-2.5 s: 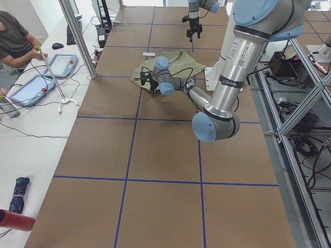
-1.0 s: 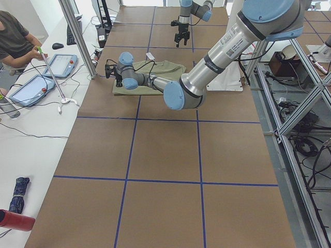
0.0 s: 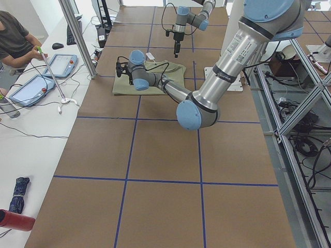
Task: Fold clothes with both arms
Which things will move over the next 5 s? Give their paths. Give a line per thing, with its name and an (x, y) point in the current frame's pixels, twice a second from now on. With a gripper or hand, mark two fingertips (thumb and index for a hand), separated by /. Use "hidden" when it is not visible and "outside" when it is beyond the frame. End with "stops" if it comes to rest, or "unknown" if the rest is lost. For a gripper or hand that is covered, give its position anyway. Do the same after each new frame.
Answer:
robot's right gripper: (176, 58)/(175, 55) (178, 62)/(175, 59) (179, 65)/(176, 61) (181, 68)/(179, 65) (179, 67)/(179, 66) (178, 64)/(178, 64) (184, 64)/(184, 64) (187, 64)/(186, 64) (186, 64)/(184, 61) (182, 64)/(185, 61) (181, 66)/(185, 64)

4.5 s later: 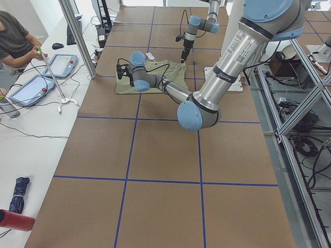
robot's left gripper: (131, 85)/(130, 78) (131, 85)/(130, 77) (131, 85)/(130, 77) (132, 86)/(131, 78) (133, 86)/(132, 78) (147, 82)/(145, 74) (177, 85)/(174, 78) (189, 90)/(185, 84) (189, 91)/(186, 86) (189, 91)/(186, 88) (188, 87)/(188, 87)

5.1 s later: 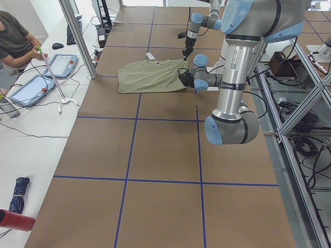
olive green shirt: (153, 76) (158, 74) (161, 73) (163, 71) (160, 72) (157, 72) (156, 73) (155, 73) stops
robot's left gripper: (188, 86)/(188, 86) (192, 74)/(191, 74) (196, 66)/(196, 65) (196, 59)/(196, 59) (175, 62)/(175, 62) (152, 71)/(152, 71) (136, 81)/(136, 81) (125, 91)/(123, 83) (122, 96)/(122, 84) (117, 116)/(123, 104) (107, 138)/(117, 126)
robot's right gripper: (185, 61)/(185, 61) (192, 55)/(192, 55) (196, 48)/(196, 48) (186, 43)/(187, 43) (169, 45)/(170, 45) (156, 51)/(156, 51) (147, 58)/(148, 58) (138, 55)/(141, 52) (135, 42)/(138, 38) (138, 25)/(140, 22) (144, 14)/(144, 9)

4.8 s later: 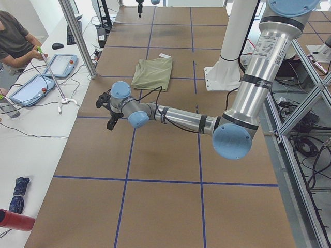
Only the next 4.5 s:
human hand (person's left) on the right: (44, 54)/(48, 56) (44, 54)/(48, 56) (44, 54)/(48, 56) (44, 54)/(47, 56) (43, 55)/(46, 58) (43, 55)/(45, 58) (43, 56)/(45, 58) (43, 55)/(46, 57) (52, 43)/(55, 43) (60, 32)/(64, 29)
robot's left gripper: (112, 128)/(120, 116) (105, 149)/(115, 135) (115, 157)/(123, 142) (122, 156)/(130, 140) (126, 160)/(133, 144) (128, 162)/(135, 146) (130, 162)/(137, 145) stops
robot's right gripper: (141, 18)/(142, 14) (147, 10)/(148, 6) (152, 9)/(152, 5) (153, 9)/(153, 5) (155, 9)/(155, 4) (156, 10)/(156, 6) stops

